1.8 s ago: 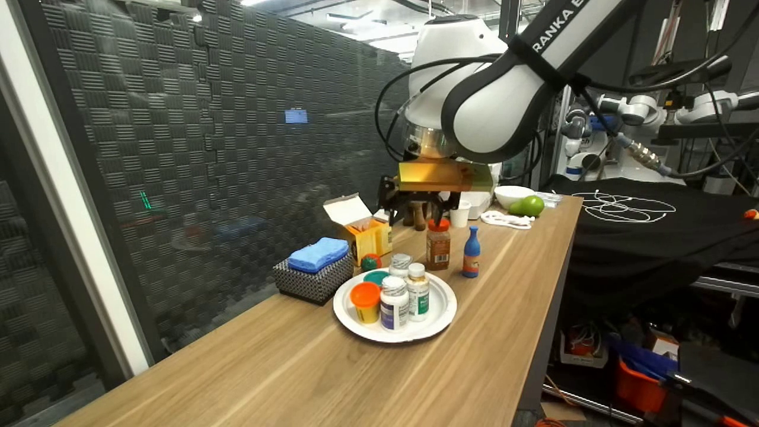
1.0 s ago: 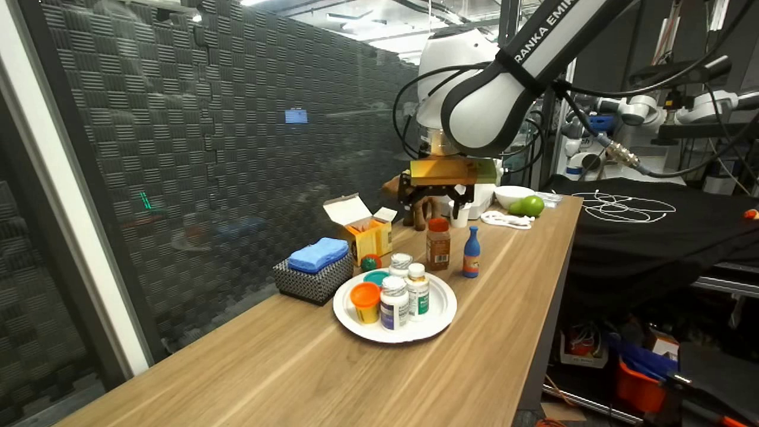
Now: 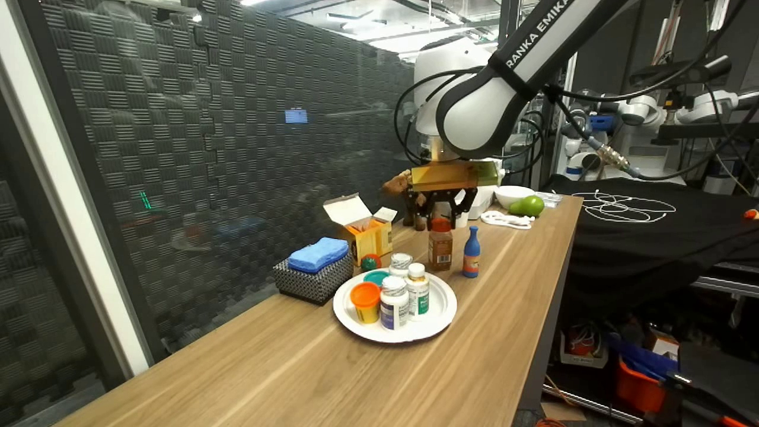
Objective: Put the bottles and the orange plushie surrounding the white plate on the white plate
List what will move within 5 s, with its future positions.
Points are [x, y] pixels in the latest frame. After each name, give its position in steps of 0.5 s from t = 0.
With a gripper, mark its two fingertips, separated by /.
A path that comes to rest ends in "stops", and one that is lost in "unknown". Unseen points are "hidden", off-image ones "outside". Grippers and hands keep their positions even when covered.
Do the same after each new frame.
spice jar with orange lid: [440, 244] [431, 238] [426, 234] [422, 242] [418, 250] [415, 255] [412, 258] [410, 261] stops
gripper: [451, 227]/[431, 229] [442, 220]/[421, 222] [438, 215]/[416, 216] [433, 224]/[410, 225] [429, 233]/[406, 235] [426, 238]/[403, 239] [425, 241]/[401, 242] [422, 249]/[398, 251] [427, 248]/[393, 250] [425, 229]/[378, 230] [419, 215]/[374, 222]

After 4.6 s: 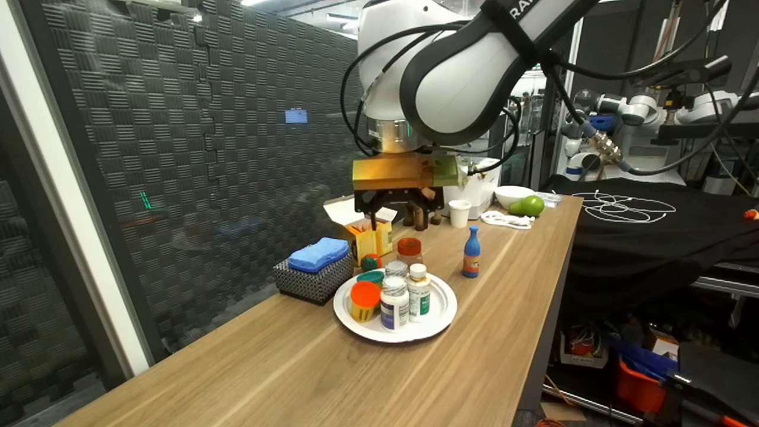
gripper: [423, 225]/[376, 227] [420, 214]/[376, 221] [422, 207]/[381, 214] [418, 221]/[377, 226] [416, 231]/[377, 234] [409, 245]/[370, 247] [400, 248]/[362, 249] [398, 254]/[360, 254] [387, 254]/[366, 254] [388, 252]/[371, 251] [399, 253]/[361, 254]

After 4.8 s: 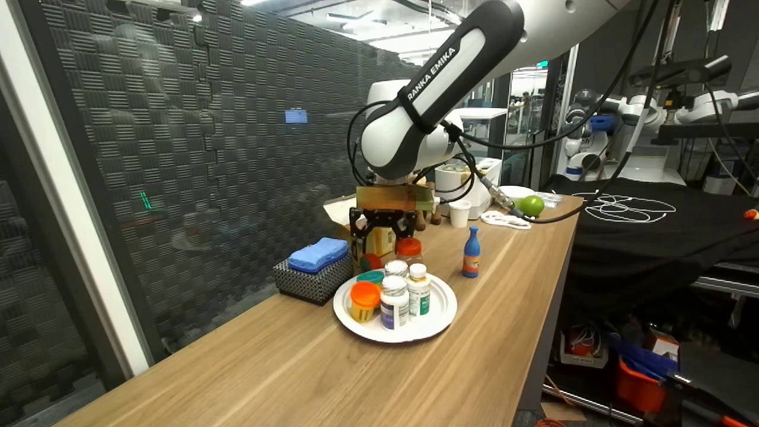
orange plushie with green leaves: [370, 263] [370, 263] [374, 262] [380, 254] [401, 229] [426, 202] [437, 222] [439, 232] [452, 239] [451, 256] [451, 273]
gripper: [396, 253]/[366, 253] [398, 259]/[359, 260] [394, 264]/[364, 265] [392, 259]/[372, 259] [401, 226]/[382, 225] [437, 204]/[418, 204] [447, 227]/[425, 227] [451, 231]/[428, 232] [469, 243]/[445, 246] [477, 273]/[458, 280] [457, 273]/[439, 279]

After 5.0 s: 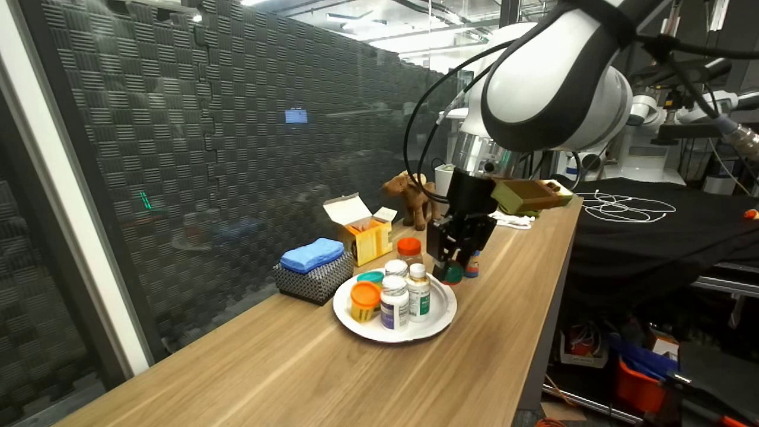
orange plushie with green leaves: [451, 273] [450, 275] [444, 285] [437, 296] stops
gripper: [457, 273]/[439, 279] [457, 276]/[440, 280] [450, 287]/[433, 291] [452, 293]/[429, 299] [453, 286]/[421, 292] [448, 262]/[416, 265] [444, 223]/[413, 225] [462, 192]/[432, 200] [502, 190]/[464, 202] [503, 211]/[459, 218] [492, 223]/[449, 224]

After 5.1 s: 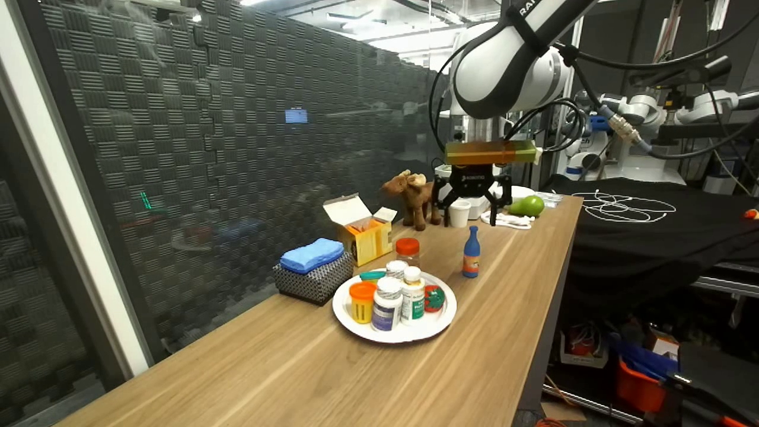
blue toy bottle: [471, 255] [471, 255] [471, 255] [463, 243] [452, 244] [439, 251] [434, 260] [432, 268] [427, 273] stops
gripper: [491, 225]/[449, 226] [483, 231]/[458, 231] [477, 232]/[469, 232] [471, 222]/[463, 222] [457, 218]/[449, 217] [445, 226]/[437, 225] [441, 235]/[432, 235] [436, 244]/[427, 244] [424, 255]/[415, 254] [412, 253]/[404, 253] [416, 228]/[412, 228]

